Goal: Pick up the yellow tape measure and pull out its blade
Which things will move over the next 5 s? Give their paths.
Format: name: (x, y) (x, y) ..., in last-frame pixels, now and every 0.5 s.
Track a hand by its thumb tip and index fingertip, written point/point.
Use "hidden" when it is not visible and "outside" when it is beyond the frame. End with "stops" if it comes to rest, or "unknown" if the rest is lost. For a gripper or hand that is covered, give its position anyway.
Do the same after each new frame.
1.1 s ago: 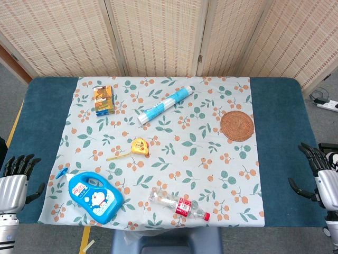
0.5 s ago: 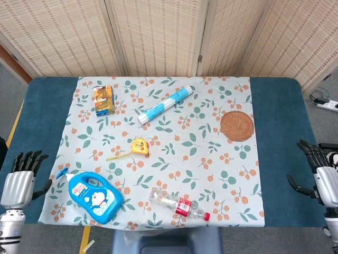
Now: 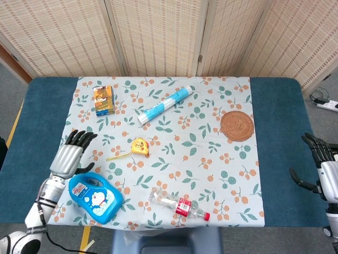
yellow tape measure: (139, 147) (139, 147) (139, 147) (139, 147) (140, 147) (142, 146) (152, 143) (162, 143) (167, 144) (169, 143) (170, 143)
left hand: (93, 163)/(97, 135) (121, 159)/(130, 132) (136, 158)/(144, 134) (138, 155)/(144, 134) (140, 155)/(145, 137) (144, 154)/(146, 137) (154, 151)/(155, 133) (164, 152)/(164, 132) (169, 152)/(170, 133) (172, 151)/(171, 133) (173, 151)/(172, 133)
right hand: (291, 168)/(302, 137) (293, 169)/(304, 137) (295, 169)/(306, 137) (298, 170)/(310, 138) (299, 172)/(311, 139) (288, 171)/(298, 139) (244, 166)/(247, 133) (200, 158)/(197, 127) (186, 153)/(183, 122) (180, 152)/(176, 122) (178, 150)/(174, 120)

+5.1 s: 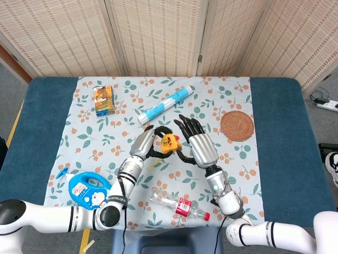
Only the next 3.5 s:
yellow tape measure: (170, 143) (169, 143) (168, 142) (168, 141) (167, 140) (161, 140) (150, 140) (139, 141)
left hand: (173, 151)/(172, 133) (172, 151)/(171, 133) (171, 150)/(170, 132) (170, 148)/(169, 130) (170, 148)/(169, 130) (164, 148)/(163, 130) (153, 148)/(152, 130) (142, 148)/(141, 131)
right hand: (177, 150)/(174, 120) (179, 145)/(178, 116) (183, 141)/(181, 119) (183, 140)/(182, 131) (186, 138)/(183, 135) (195, 135)/(191, 133) (225, 128)/(220, 127) (260, 120)/(255, 119)

